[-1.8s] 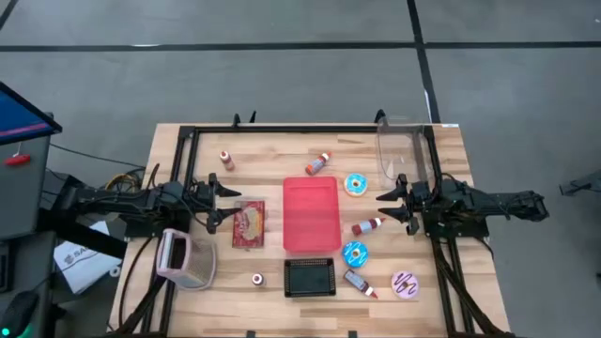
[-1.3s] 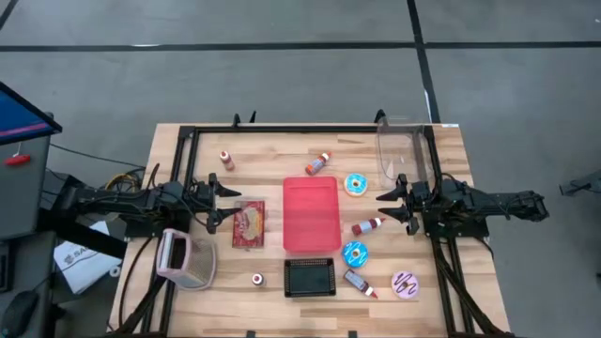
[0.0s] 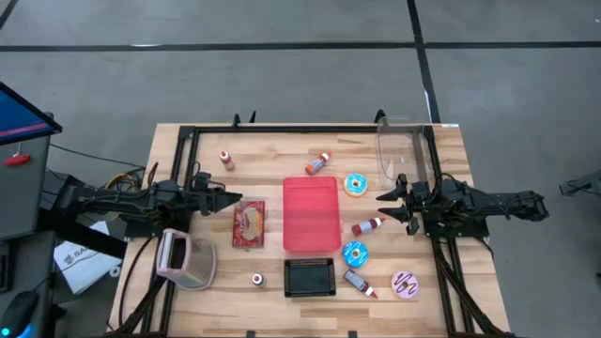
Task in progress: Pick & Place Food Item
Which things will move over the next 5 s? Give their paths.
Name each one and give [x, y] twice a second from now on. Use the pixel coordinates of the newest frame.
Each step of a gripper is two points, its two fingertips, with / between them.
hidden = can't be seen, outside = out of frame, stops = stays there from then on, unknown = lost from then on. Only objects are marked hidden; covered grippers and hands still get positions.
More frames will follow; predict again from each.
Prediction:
robot's left gripper: [243, 195]/[241, 198] [237, 175]/[237, 173] [239, 168]/[236, 165] [225, 126]/[236, 131] [213, 137]/[227, 143] [219, 162]/[233, 165] [209, 154]/[226, 154] [215, 156]/[231, 158] [215, 153]/[231, 154] [216, 156]/[231, 157] [218, 156]/[229, 157]
robot's right gripper: [378, 209]/[376, 199] [381, 205]/[378, 196] [425, 175]/[417, 167] [429, 165]/[421, 157] [429, 159]/[422, 153] [429, 159]/[422, 153] [429, 158]/[422, 152] [429, 159]/[422, 152] [429, 161]/[422, 154] stops

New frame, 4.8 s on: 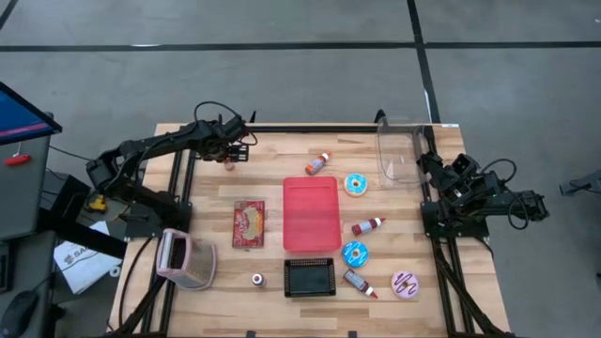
orange glue bottle: [227, 161] [227, 161] [228, 160] [229, 160] [231, 160] [251, 155] [291, 150] [309, 154] [313, 153] stops
robot's left gripper: [218, 156]/[230, 156] [219, 165]/[229, 165] [222, 157]/[234, 156] [221, 154]/[232, 153] [222, 153]/[229, 153] [245, 149]/[250, 148] [282, 146]/[285, 146] [296, 150]/[299, 151] [299, 151]/[302, 153] stops
robot's right gripper: [430, 163]/[423, 156] [434, 163]/[426, 156] [435, 161]/[427, 153] [436, 161]/[427, 153] [436, 161]/[427, 153] [431, 161]/[424, 153] [382, 163]/[383, 151] [351, 171]/[357, 149] [321, 172]/[327, 149] [307, 171]/[312, 149] [309, 168]/[312, 151]

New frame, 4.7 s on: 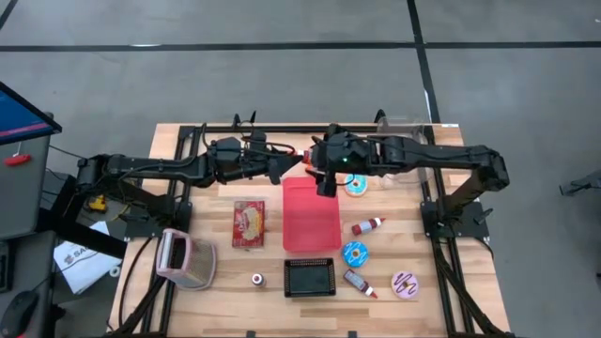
orange glue bottle: [316, 157] [316, 157] [317, 158] [349, 156] [389, 154] [404, 153] [398, 156] stops
robot's left gripper: [301, 154]/[303, 157] [301, 155]/[303, 157] [292, 144]/[295, 150] [260, 133]/[265, 139] [261, 145]/[267, 150] [262, 146]/[267, 151] [265, 154]/[270, 160] [287, 162]/[293, 169] [301, 149]/[308, 157] [308, 157]/[315, 165] [308, 159]/[316, 168]
robot's right gripper: [307, 171]/[311, 150] [309, 166]/[312, 153] [314, 166]/[316, 157] [375, 138]/[381, 133] [397, 149]/[404, 147] [398, 150]/[405, 149] [395, 148]/[406, 146] [392, 148]/[403, 146] [391, 150]/[400, 148] [387, 154]/[396, 152] [387, 155]/[395, 152]

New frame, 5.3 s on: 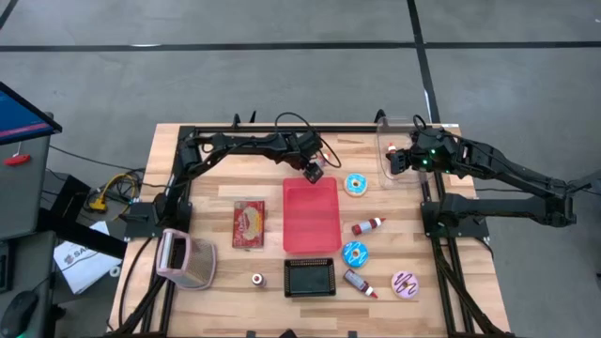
orange glue bottle: [318, 163] [315, 157] [315, 162] [314, 161] [313, 161] [310, 161] [313, 161] [312, 161] [306, 162] [300, 162] [282, 160]
robot's left gripper: [305, 161]/[313, 170] [304, 159]/[307, 161] [309, 153]/[309, 153] [300, 157]/[306, 164] [293, 162]/[298, 168] [299, 157]/[302, 168] [303, 151]/[305, 163] [305, 155]/[306, 166] [303, 158]/[304, 163] [285, 160]/[285, 165] [274, 150]/[275, 160]

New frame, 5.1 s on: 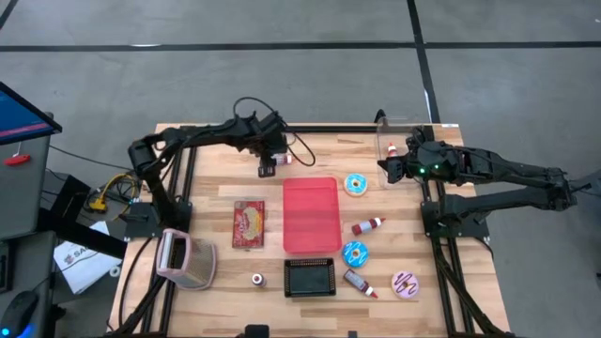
orange glue bottle: [280, 160] [277, 160] [277, 160] [276, 160] [281, 150] [311, 115] [326, 110] [342, 114] [347, 119] [350, 122] [353, 126]
robot's left gripper: [274, 152]/[274, 163] [284, 158]/[282, 169] [285, 158]/[284, 169] [285, 159]/[284, 166] [289, 149]/[290, 155] [315, 98]/[317, 100] [319, 96]/[321, 95] [337, 101]/[337, 100] [341, 104]/[341, 103] [346, 113]/[346, 111] [347, 114]/[348, 113]
robot's right gripper: [378, 162]/[386, 159] [378, 162]/[386, 160] [378, 162]/[386, 160] [378, 162]/[386, 160] [373, 168]/[381, 164] [365, 155]/[372, 147] [365, 148]/[376, 136] [356, 143]/[370, 129] [348, 141]/[362, 127] stops

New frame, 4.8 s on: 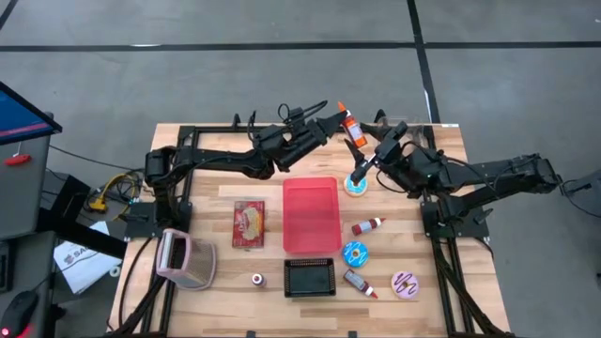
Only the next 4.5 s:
orange glue bottle: [352, 127] [355, 125] [357, 123] [363, 125] [380, 138] [396, 151] [402, 153] [406, 153] [410, 161] hidden
robot's left gripper: [347, 114]/[348, 113] [347, 114]/[347, 113] [347, 115]/[348, 114] [345, 112]/[347, 111] [304, 92]/[308, 95] [267, 112]/[270, 115] [273, 131]/[276, 135] [276, 141]/[278, 146] [278, 144]/[279, 149] [281, 157]/[283, 163]
robot's right gripper: [346, 138]/[360, 124] [349, 135]/[360, 124] [351, 133]/[360, 125] [358, 129]/[367, 122] [380, 129]/[389, 125] [411, 143]/[419, 142] [403, 153]/[412, 153] [398, 158]/[406, 159] [397, 157]/[411, 157] [381, 173]/[395, 172]

